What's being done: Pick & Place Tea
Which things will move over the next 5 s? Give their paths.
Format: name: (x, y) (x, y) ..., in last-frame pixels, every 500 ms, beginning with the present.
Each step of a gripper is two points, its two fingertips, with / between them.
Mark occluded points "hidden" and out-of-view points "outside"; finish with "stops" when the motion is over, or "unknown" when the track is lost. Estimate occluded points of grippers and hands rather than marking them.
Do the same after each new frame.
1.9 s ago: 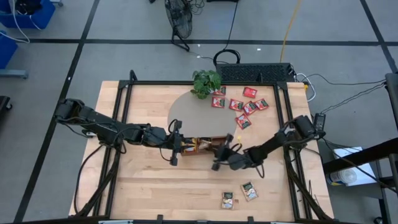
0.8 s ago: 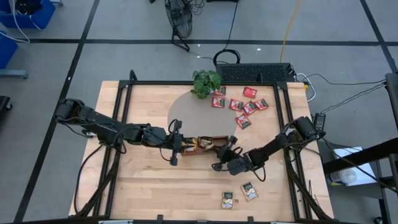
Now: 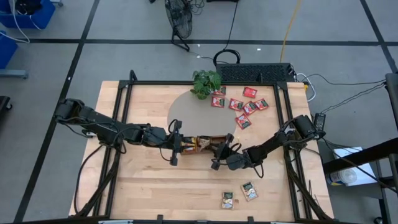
grey tea packet: (228, 200) (228, 200) (228, 200) (228, 200) (228, 200) (228, 200) (228, 202) (227, 203) (226, 203) (226, 203) (225, 189)
robot's right gripper: (207, 145)/(209, 143) (206, 147)/(208, 144) (209, 168)/(209, 165) (230, 204)/(228, 200) (237, 196)/(236, 186) (234, 197)/(233, 189) (235, 204)/(234, 197) (229, 197)/(227, 192) (227, 204)/(223, 194) (230, 210)/(226, 197) (226, 193)/(223, 182)

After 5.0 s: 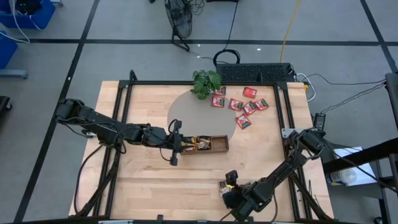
grey tea packet: (225, 189) (225, 189) (221, 185) (219, 175) (215, 166) (207, 160) (199, 154) (200, 151) (199, 150) (198, 151) (202, 147)
robot's left gripper: (196, 143)/(196, 145) (196, 143)/(196, 145) (196, 143)/(196, 145) (196, 143)/(196, 145) (197, 143)/(196, 145) (199, 141)/(199, 143) (198, 137)/(199, 139) (195, 136)/(197, 143) (199, 142)/(201, 149) (201, 145)/(201, 146) (200, 153)/(200, 153)
robot's right gripper: (226, 193)/(223, 182) (227, 201)/(224, 190) (227, 191)/(226, 186) (224, 182)/(224, 181) (217, 165)/(217, 165) (209, 147)/(209, 147) (199, 157)/(199, 157) (201, 153)/(201, 153) (199, 151)/(199, 151) (200, 153)/(200, 152) (211, 172)/(212, 169)

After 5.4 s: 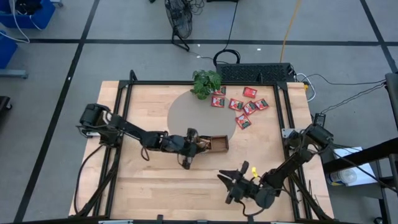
robot's left gripper: (205, 150)/(205, 150) (208, 145)/(208, 145) (205, 146)/(205, 146) (208, 150)/(208, 150) (208, 147)/(208, 148) (207, 141)/(207, 148) (207, 136)/(208, 146) (206, 130)/(208, 140) (198, 119)/(202, 128) (195, 122)/(199, 132) (195, 122)/(198, 132)
robot's right gripper: (218, 174)/(219, 171) (221, 171)/(222, 168) (221, 172)/(222, 170) (221, 172)/(222, 170) (221, 172)/(222, 170) (221, 172)/(222, 170) (221, 172)/(222, 170) (218, 171)/(219, 168) (203, 152)/(203, 152) (202, 146)/(202, 146) (200, 149)/(200, 149)

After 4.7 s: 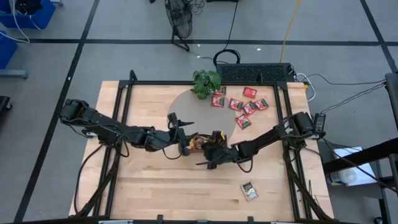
grey tea packet: (249, 191) (249, 191) (249, 191) hidden hidden hidden (217, 169) (205, 141) (206, 142) (207, 144) (216, 153)
robot's right gripper: (202, 146)/(202, 146) (201, 154)/(201, 154) (226, 205)/(226, 204) (248, 202)/(244, 189) (255, 197)/(251, 184) (250, 197)/(250, 196) (211, 176)/(211, 176) (202, 146)/(202, 146) (201, 151)/(201, 147) (204, 149)/(206, 143) (224, 175)/(222, 166)

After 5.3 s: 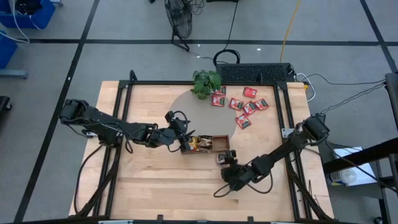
grey tea packet: (222, 159) (213, 150) (203, 141) (203, 141) (203, 142) (203, 142) (203, 143) stops
robot's right gripper: (222, 172)/(221, 164) (216, 166)/(216, 166) (203, 148)/(203, 147) (202, 149)/(202, 146) (198, 149)/(198, 144) (200, 146)/(201, 141) (208, 144)/(209, 138) (206, 140)/(206, 134) (203, 144)/(203, 138) (202, 144)/(202, 144) (207, 141)/(207, 141)

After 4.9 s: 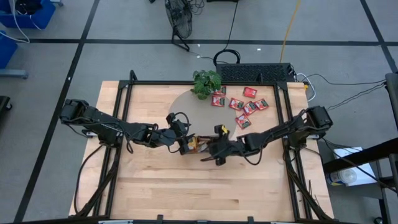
grey tea packet: (203, 146) (204, 146) (203, 147) (203, 146) (199, 144) (198, 144) (195, 144) (194, 145) stops
robot's left gripper: (192, 124)/(196, 133) (192, 124)/(196, 133) (192, 124)/(196, 133) (192, 124)/(196, 133) (192, 124)/(196, 133) (192, 124)/(196, 132) (192, 124)/(196, 133) (192, 124)/(196, 133) (191, 124)/(195, 133) (181, 138)/(185, 144) (185, 141)/(189, 147)
robot's right gripper: (206, 141)/(206, 141) (210, 140)/(210, 140) (210, 143)/(210, 143) (205, 149)/(205, 149) (203, 148)/(203, 148) (197, 151)/(197, 151) (199, 146)/(199, 146) (198, 144)/(198, 144) (196, 151)/(196, 149) (197, 155)/(197, 147) (199, 156)/(198, 148)

